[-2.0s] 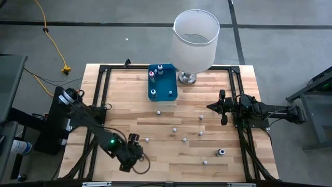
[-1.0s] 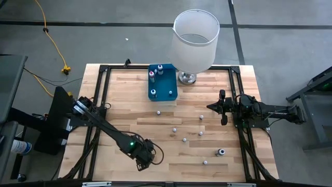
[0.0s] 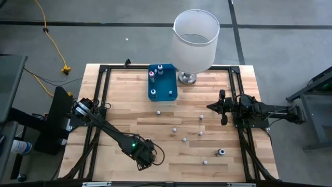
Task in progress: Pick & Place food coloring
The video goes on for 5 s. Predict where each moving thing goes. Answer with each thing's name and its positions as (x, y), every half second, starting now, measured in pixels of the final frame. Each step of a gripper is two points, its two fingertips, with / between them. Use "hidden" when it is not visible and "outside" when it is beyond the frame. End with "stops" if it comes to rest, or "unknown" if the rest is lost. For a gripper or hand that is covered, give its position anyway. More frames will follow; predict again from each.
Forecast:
robot's left gripper: (142, 150)/(144, 157) (142, 150)/(144, 157) (143, 152)/(143, 155) (143, 153)/(143, 155) (145, 153)/(145, 154) (153, 129)/(153, 131) (159, 100)/(159, 101) (159, 87)/(160, 87) (157, 83)/(157, 84) (157, 83)/(157, 85) (156, 85)/(156, 86)

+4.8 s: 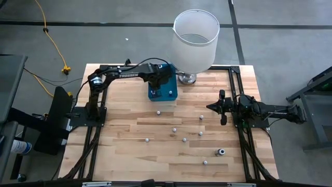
robot's left gripper: (156, 85)/(156, 86) (157, 86)/(157, 87) (158, 84)/(158, 85) (160, 88)/(160, 89) (160, 92)/(161, 93) (160, 93)/(161, 94) (160, 94)/(161, 95) (160, 92)/(161, 96) (160, 90)/(162, 94) (159, 91)/(161, 96) (156, 100)/(156, 105)

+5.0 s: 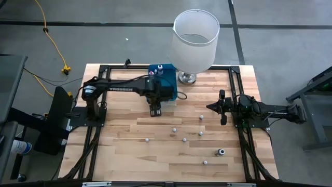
robot's left gripper: (156, 100)/(156, 105) (149, 118)/(148, 123) (145, 131)/(142, 136) (148, 134)/(145, 138) (150, 136)/(148, 140) (149, 137)/(147, 142) (150, 138)/(148, 143) (149, 137)/(148, 142) (148, 138)/(148, 141) (152, 139)/(151, 141) (153, 133)/(153, 135)

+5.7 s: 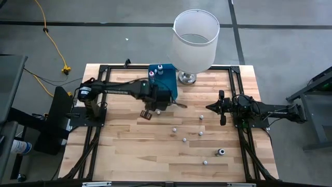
robot's left gripper: (156, 104)/(155, 106) (165, 101)/(164, 102) (167, 96)/(167, 97) (167, 91)/(168, 92) (167, 91)/(168, 92) (165, 91)/(165, 93) (164, 93)/(165, 94) (163, 92)/(165, 96) (163, 91)/(165, 95) (163, 89)/(165, 93) (162, 95)/(163, 100)

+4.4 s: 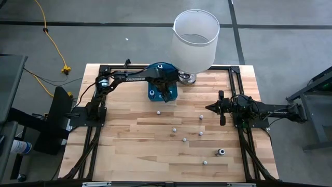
robot's left gripper: (163, 89)/(166, 94) (162, 93)/(163, 98) (161, 103)/(163, 108) (159, 106)/(162, 111) (157, 110)/(161, 114) (157, 108)/(162, 114) (157, 109)/(163, 116) (156, 109)/(161, 115) (157, 110)/(161, 114) stops

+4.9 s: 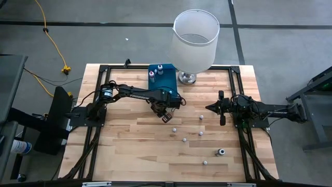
robot's left gripper: (158, 111)/(159, 113) (158, 112)/(159, 113) (159, 105)/(160, 107) (159, 101)/(160, 102) (153, 88)/(154, 89) (155, 83)/(155, 85) (157, 86)/(158, 88) (158, 89)/(159, 91) (157, 91)/(157, 93) (157, 91)/(157, 93) (157, 88)/(159, 94)

